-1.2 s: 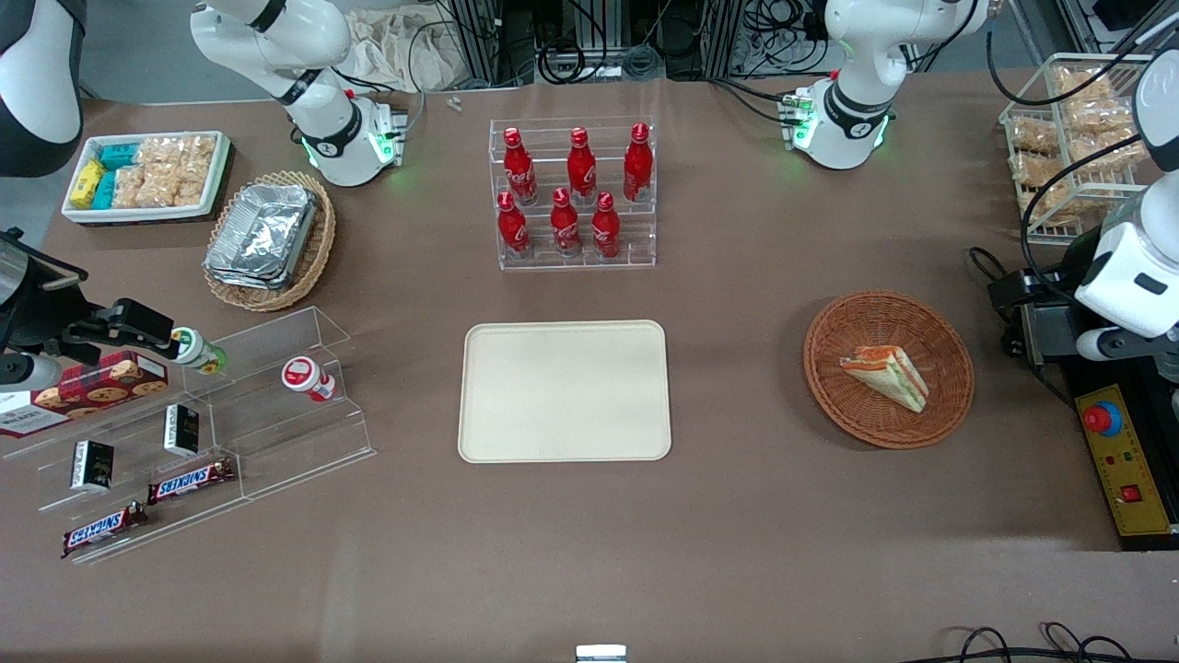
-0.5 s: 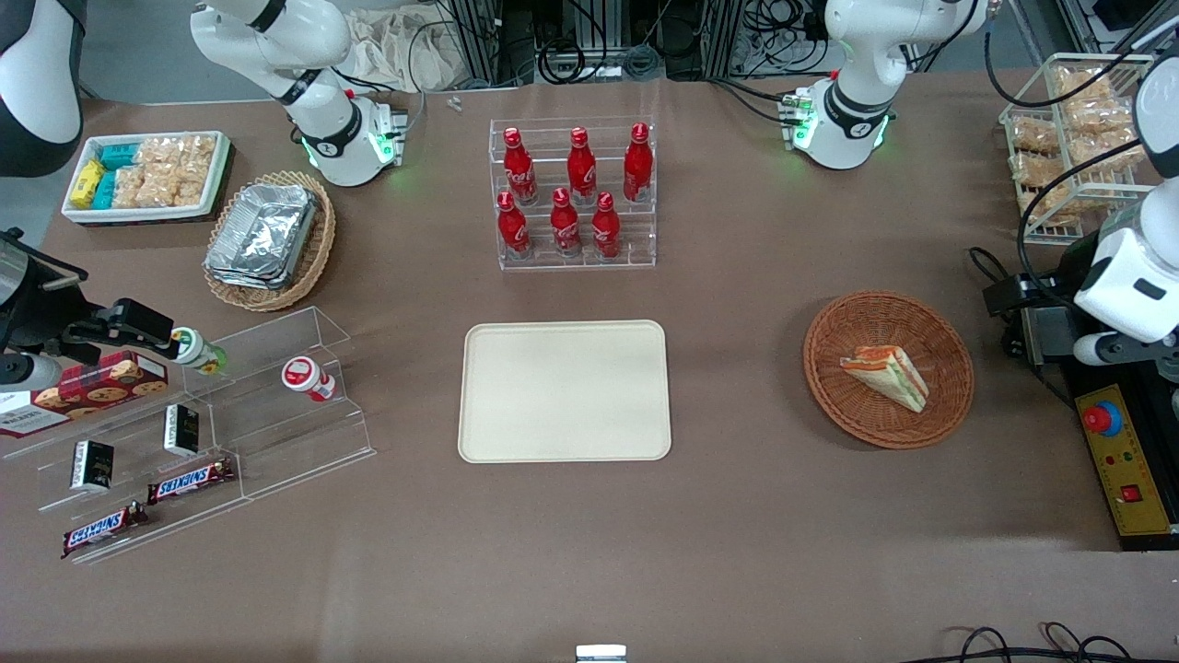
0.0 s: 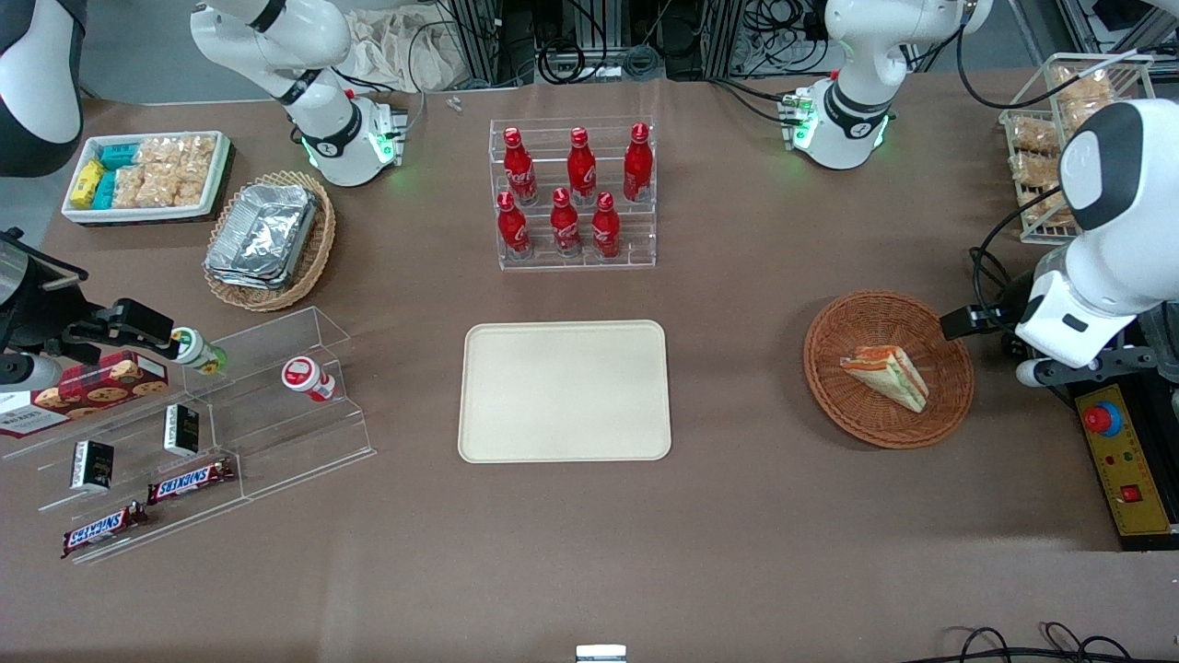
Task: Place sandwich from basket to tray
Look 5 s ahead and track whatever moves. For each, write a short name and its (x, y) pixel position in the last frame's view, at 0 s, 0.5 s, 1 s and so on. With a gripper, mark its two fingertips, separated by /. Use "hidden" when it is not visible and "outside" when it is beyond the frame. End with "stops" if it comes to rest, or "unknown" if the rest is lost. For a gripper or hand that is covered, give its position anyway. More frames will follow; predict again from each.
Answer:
wrapped triangular sandwich: (888, 376) (888, 376) (888, 376) (888, 376) (889, 378) (912, 363) (904, 350) (863, 345) (765, 346) (676, 367) (639, 376)
gripper: (946, 336)/(1009, 325) (910, 356)/(955, 330) (886, 383)/(912, 345) (879, 385)/(901, 347) (883, 378)/(894, 357) (912, 361)/(915, 353) (947, 336)/(952, 329) (857, 328)/(867, 323) (754, 314)/(763, 312) (662, 334)/(670, 334) (625, 356)/(633, 356)

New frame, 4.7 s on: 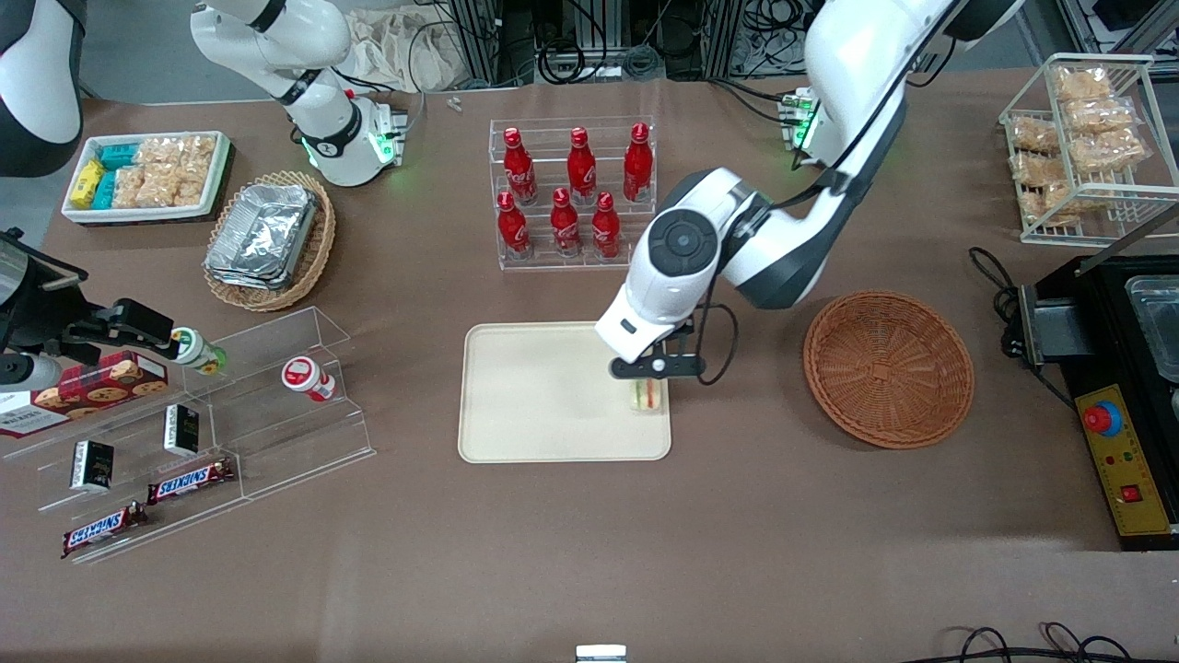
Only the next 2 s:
gripper: (635, 343)/(643, 343) (626, 358)/(636, 358) (621, 365)/(667, 365) (724, 354)/(786, 348) (872, 328)/(943, 329)

